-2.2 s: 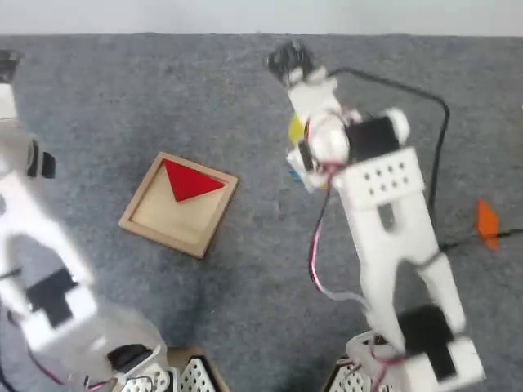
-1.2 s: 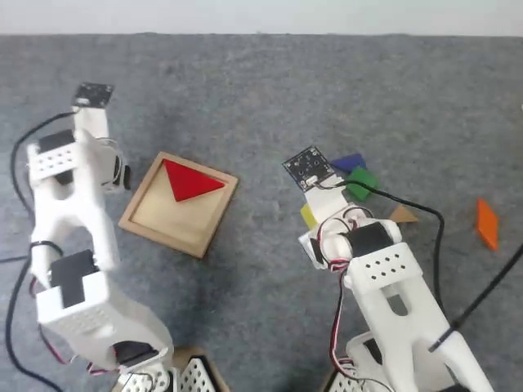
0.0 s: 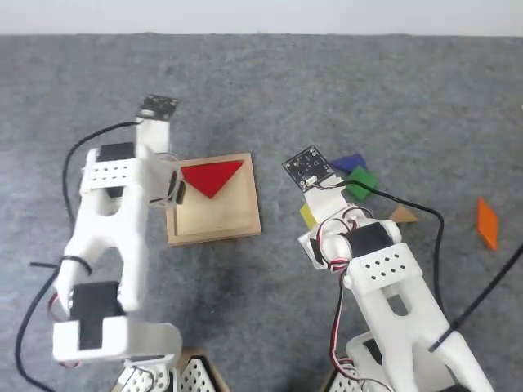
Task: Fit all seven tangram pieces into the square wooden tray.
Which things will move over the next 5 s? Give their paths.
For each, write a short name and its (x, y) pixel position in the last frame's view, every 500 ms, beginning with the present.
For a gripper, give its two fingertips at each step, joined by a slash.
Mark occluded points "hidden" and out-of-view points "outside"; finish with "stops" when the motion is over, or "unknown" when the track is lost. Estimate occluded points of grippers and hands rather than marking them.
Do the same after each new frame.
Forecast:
large yellow triangle: (326, 224) (266, 244) (217, 243) (205, 217) (201, 219) (201, 253) (200, 266) stops
left gripper: (178, 201)/(167, 199) (93, 211)/(82, 214) outside outside (15, 265)/(5, 273) (19, 266)/(10, 274) (24, 262)/(14, 270) (36, 243)/(26, 250) (168, 268)/(155, 258) (190, 291)/(170, 271) (195, 295)/(176, 268)
right gripper: (316, 238)/(338, 222) (265, 257)/(278, 234) (228, 247)/(214, 230) (217, 220)/(199, 203) (215, 213)/(196, 197) (217, 223)/(195, 210) (216, 207)/(198, 189) (225, 180)/(240, 155) (320, 270)/(339, 250) (322, 273)/(340, 255) (322, 273)/(340, 255)

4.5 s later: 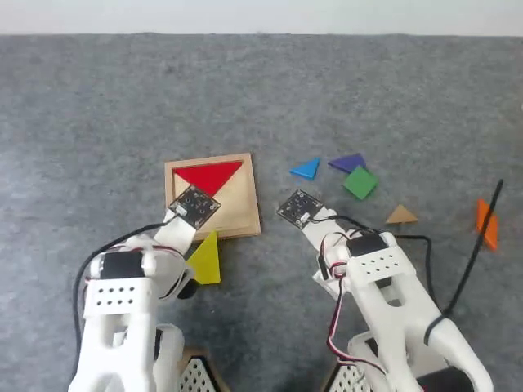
large yellow triangle: (200, 266) (200, 266) (200, 266) (200, 266) (201, 266) (204, 259) (212, 241) (215, 248) (216, 251) (216, 250) (215, 247)
left gripper: (190, 291)/(170, 271) (195, 295)/(176, 268) (200, 298)/(183, 264) (203, 296)/(186, 263) (206, 288)/(187, 262) (209, 280)/(190, 256) (209, 260)/(193, 239) (207, 268)/(191, 246) (201, 289)/(186, 260) (210, 305)/(203, 260) (215, 293)/(203, 247)

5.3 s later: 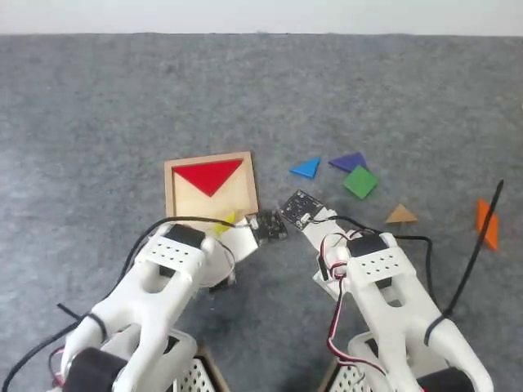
large yellow triangle: (214, 244) (212, 242) (208, 237) (205, 228) (205, 218) (204, 216) (204, 216) (202, 216) (193, 221) (184, 231) (183, 227)
left gripper: (216, 282)/(203, 243) (216, 273)/(201, 240) (213, 266)/(197, 234) (209, 253)/(193, 225) (202, 238)/(187, 217) (176, 228)/(159, 214) (129, 215)/(108, 216) (99, 212)/(80, 220) stops
right gripper: (322, 273)/(340, 255) (322, 273)/(340, 255) (322, 273)/(340, 255) (322, 273)/(340, 255) (322, 273)/(340, 255) (304, 254)/(322, 239) (252, 224)/(267, 215) (198, 222)/(210, 215) (187, 229)/(198, 221) (178, 239)/(188, 229) (179, 236)/(186, 226)

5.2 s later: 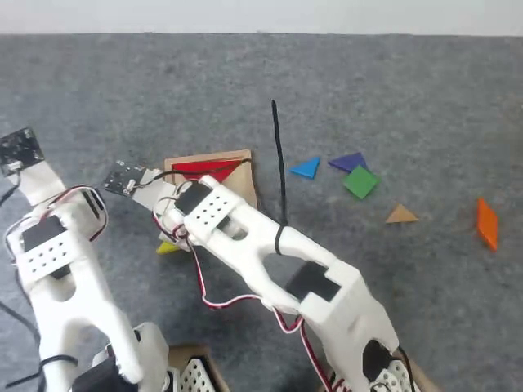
large yellow triangle: (184, 225) (182, 218) (203, 212) (199, 213) (198, 215) (198, 216) (197, 216) (192, 214) (183, 209) (178, 202) (178, 199)
right gripper: (180, 234)/(186, 223) (182, 227)/(185, 215) (201, 220)/(199, 207) (199, 221)/(195, 209) (199, 204)/(200, 192) (202, 185)/(210, 174) (208, 206)/(216, 196) (206, 215)/(214, 205) (192, 205)/(201, 196) (184, 199)/(193, 190) (175, 194)/(184, 185)

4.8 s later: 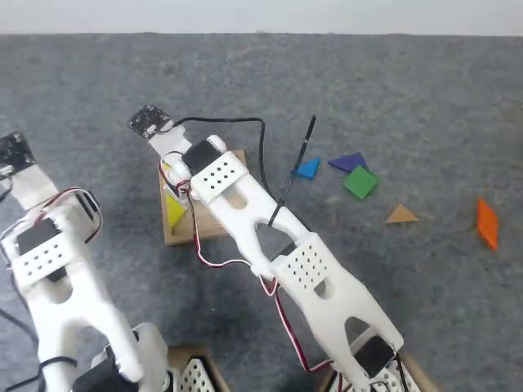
square wooden tray: (207, 197) (207, 197) (207, 197) (207, 197) (207, 197) (214, 198) (241, 204) stops
large red triangle: hidden hidden (206, 172) (206, 172) (206, 172) (214, 174) (246, 180) stops
large yellow triangle: (176, 198) (182, 200) (182, 200) (182, 200) (182, 200) (190, 201) (219, 203) stops
left gripper: (94, 216)/(75, 224) (94, 216)/(75, 224) (94, 216)/(75, 224) (110, 204)/(92, 211) (143, 186)/(128, 190) (176, 174)/(165, 175) (205, 176)/(193, 176) (193, 164)/(181, 166) (209, 185)/(196, 185) (213, 188)/(200, 188) (214, 189)/(201, 188)
right gripper: (180, 195)/(189, 186) (168, 191)/(177, 182) (172, 206)/(181, 197) (185, 176)/(195, 167) (285, 220)/(297, 213) (364, 256)/(377, 251) (363, 260)/(376, 255) (372, 251)/(386, 244) (412, 223)/(435, 212) (459, 233)/(493, 222) (454, 232)/(493, 221)

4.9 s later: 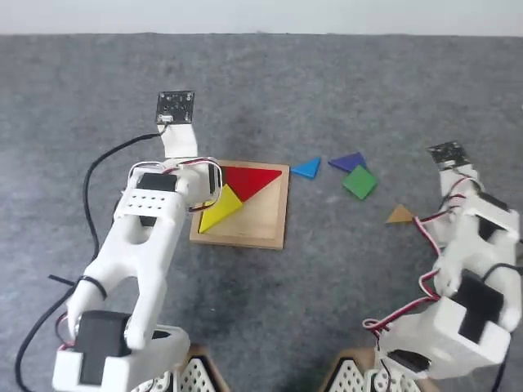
orange parallelogram: hidden hidden hidden hidden hidden hidden (480, 206) hidden hidden (427, 171) hidden
right gripper: (454, 232)/(493, 220) (457, 232)/(495, 222) (461, 232)/(497, 223) (466, 229)/(498, 220) (466, 229)/(493, 214) (446, 240)/(474, 217) (466, 222)/(487, 208) (465, 208)/(484, 198) (456, 197)/(474, 188) (385, 188)/(405, 181) (322, 207)/(341, 199)

